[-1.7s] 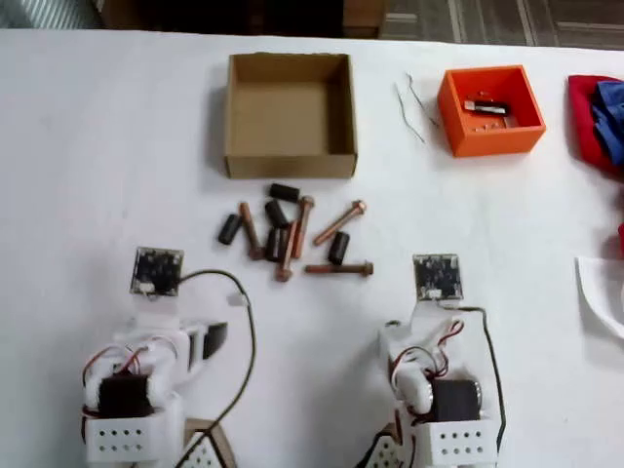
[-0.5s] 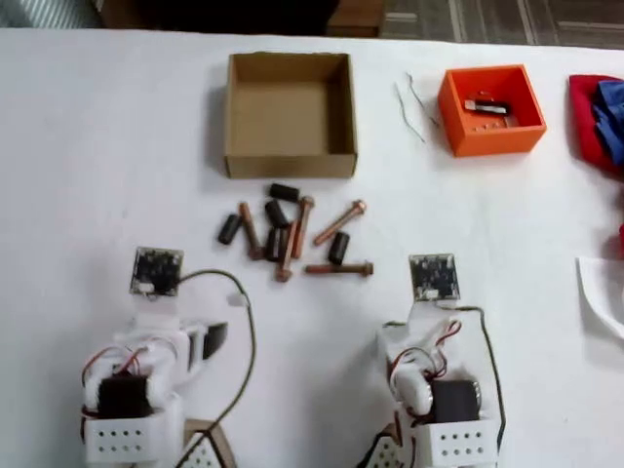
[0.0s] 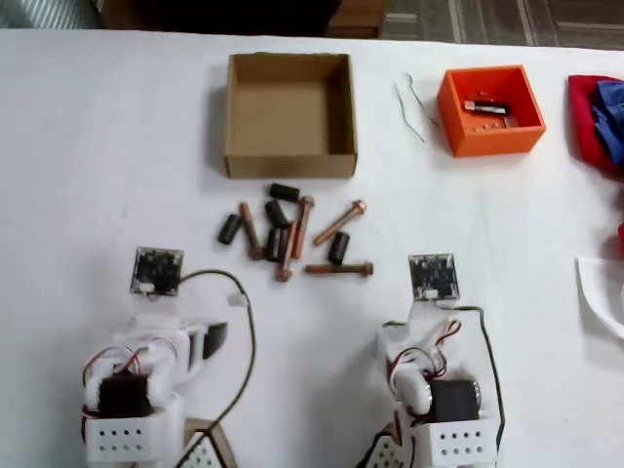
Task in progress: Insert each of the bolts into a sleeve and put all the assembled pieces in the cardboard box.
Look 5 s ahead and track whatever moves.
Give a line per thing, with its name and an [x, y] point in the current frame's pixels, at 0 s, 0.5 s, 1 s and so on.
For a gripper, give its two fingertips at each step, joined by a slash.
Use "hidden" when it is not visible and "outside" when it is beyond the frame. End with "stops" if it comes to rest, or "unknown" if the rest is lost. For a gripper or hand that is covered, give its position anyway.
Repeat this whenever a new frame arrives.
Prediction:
right gripper: [406, 326]/[392, 325] [408, 297]/[397, 300] [400, 274]/[388, 279] [373, 245]/[355, 251] [352, 237]/[326, 240] [345, 245]/[315, 243] [354, 242]/[324, 241] [350, 242]/[320, 244] [349, 244]/[323, 246] [348, 244]/[328, 245] [353, 240]/[334, 241]

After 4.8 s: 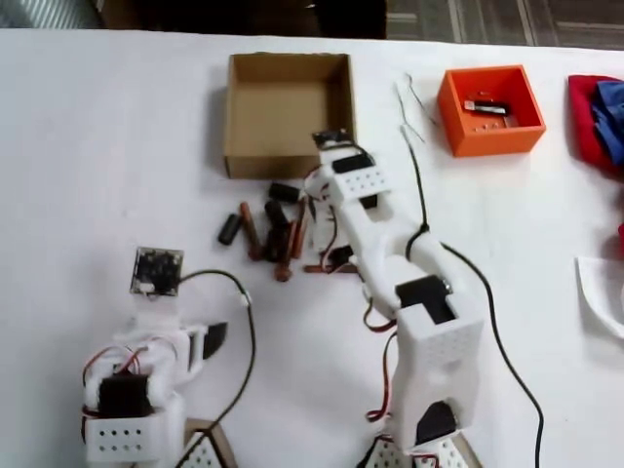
black sleeve: [340, 248] [349, 238] [357, 229] [384, 230] [414, 238] stops
left gripper: [177, 330]/[226, 325] [177, 330]/[226, 325] [177, 330]/[226, 325] [177, 330]/[226, 325] [169, 323]/[218, 317] [129, 291]/[179, 279] [53, 255]/[110, 254] [141, 224]/[174, 223] [228, 222]/[257, 229] [246, 224]/[277, 236] [243, 226]/[269, 234]
right gripper: [349, 244]/[331, 245] [358, 234]/[339, 236] [367, 224]/[348, 227] [394, 227]/[374, 231] [424, 238]/[405, 242] stops

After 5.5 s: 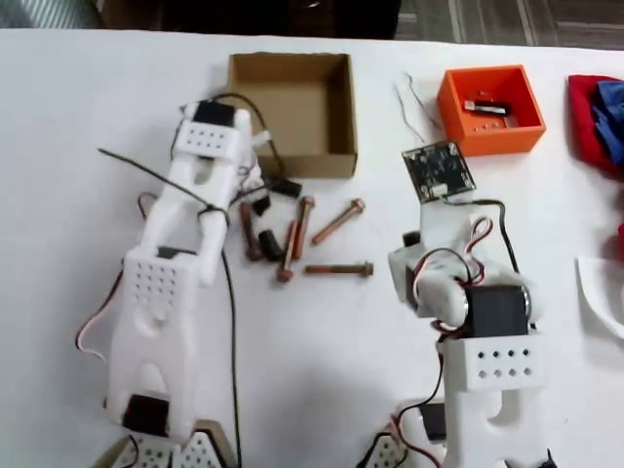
black sleeve: [413, 243] [413, 243] [413, 243] [413, 243] [413, 243] [413, 243] [413, 243] [412, 243] [404, 243] [396, 243] [395, 243]
copper bolt: [249, 232] [249, 234] hidden hidden [153, 250] [153, 244] [153, 235] [152, 227] [150, 223] stops
left gripper: [231, 204]/[257, 210] [241, 218]/[259, 223] [221, 203]/[234, 208] [185, 207]/[194, 214] [151, 235]/[157, 245] [140, 236]/[155, 242] [145, 219]/[176, 216] [148, 207]/[190, 196] [145, 218]/[177, 199] [142, 229]/[164, 202] [135, 231]/[153, 206]
right gripper: [423, 242]/[405, 246] [423, 242]/[405, 246] [423, 242]/[405, 246] [423, 242]/[405, 246] [423, 242]/[405, 246] [423, 242]/[405, 246] [423, 242]/[405, 246] [422, 242]/[403, 246] [414, 242]/[395, 247] [406, 243]/[388, 248] [405, 243]/[386, 249]

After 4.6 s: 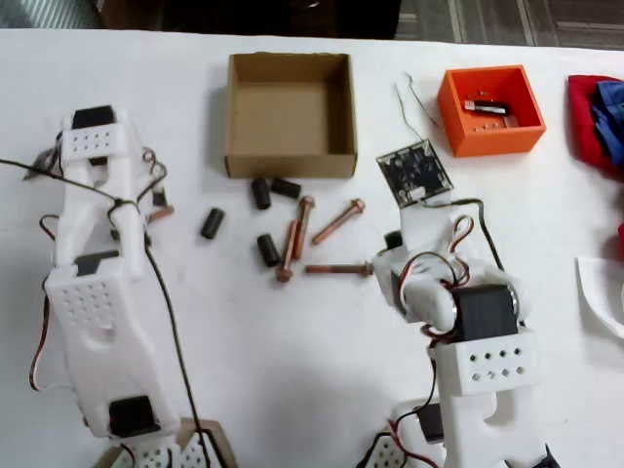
black sleeve: [395, 243] [395, 243] [395, 243] [395, 243] [395, 243] [395, 243] [395, 238] [394, 227] [393, 219] [387, 214] [373, 214]
copper bolt: [146, 219] [146, 220] [146, 220] [145, 217] [140, 217] [133, 218] hidden [145, 214] stops
left gripper: [141, 231]/[162, 203] [133, 231]/[150, 207] [128, 230]/[141, 210] [132, 227]/[141, 210] [130, 221]/[138, 210] [133, 215]/[144, 213] [144, 208]/[157, 211] [136, 194]/[148, 193] [126, 176]/[139, 174] [123, 180]/[136, 178] [135, 195]/[149, 194]
right gripper: [405, 243]/[386, 249] [405, 243]/[386, 249] [405, 243]/[386, 249] [405, 243]/[386, 249] [405, 243]/[386, 249] [405, 243]/[386, 249] [404, 238]/[386, 244] [403, 228]/[385, 233] [402, 220]/[384, 226] [397, 215]/[379, 221] [383, 214]/[364, 220]

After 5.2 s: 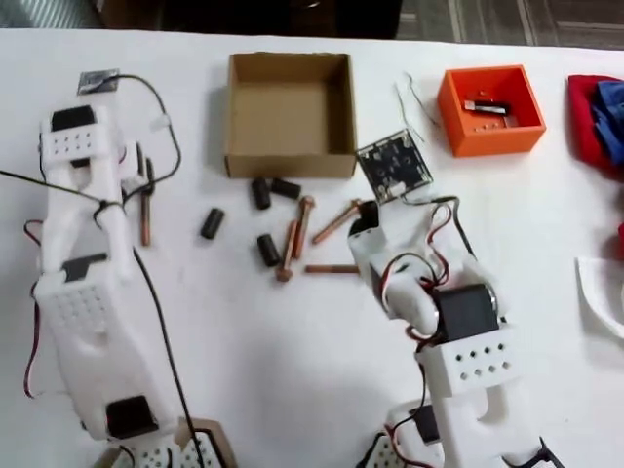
black sleeve: [370, 213] [370, 213] [370, 213] [370, 209] [371, 179] [352, 161] hidden hidden hidden hidden hidden
copper bolt: [145, 214] [145, 214] [146, 216] hidden [188, 115] [189, 95] [229, 86] [279, 81] [330, 76] [330, 78] [321, 80]
left gripper: [137, 194]/[150, 193] [139, 199]/[154, 199] [142, 202]/[162, 202] [135, 182]/[149, 182] [172, 113]/[188, 114] [180, 93]/[200, 95] [219, 87]/[239, 91] [269, 80]/[288, 86] [319, 74]/[337, 82] [321, 76]/[339, 83] [312, 78]/[330, 85]
right gripper: [379, 212]/[361, 218] [379, 212]/[361, 218] [379, 212]/[361, 218] [379, 209]/[360, 216] [381, 181]/[360, 183] [362, 162]/[340, 162] [349, 158]/[326, 160] [337, 156]/[315, 161] [326, 155]/[304, 162] stops

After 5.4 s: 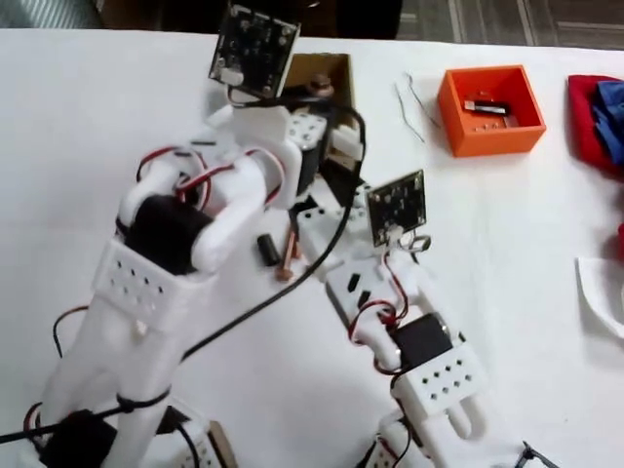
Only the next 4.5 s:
copper bolt: [320, 94] [319, 123] [318, 152] [331, 152] [321, 80] [328, 85] [329, 97] [326, 108] [324, 119] [324, 120]
left gripper: [311, 92]/[330, 99] [266, 98]/[298, 110] [220, 105]/[267, 120] [166, 133]/[209, 138] [136, 206]/[155, 203] [142, 236]/[158, 234] [145, 243]/[161, 241] [147, 246]/[162, 244] stops
right gripper: [323, 158]/[301, 167] [325, 163]/[304, 171] [328, 168]/[306, 175] [342, 151]/[320, 156] [332, 86]/[313, 90] [338, 91]/[320, 95] [340, 103]/[321, 107] [337, 113]/[318, 117] [335, 123]/[316, 127] [337, 123]/[314, 128]

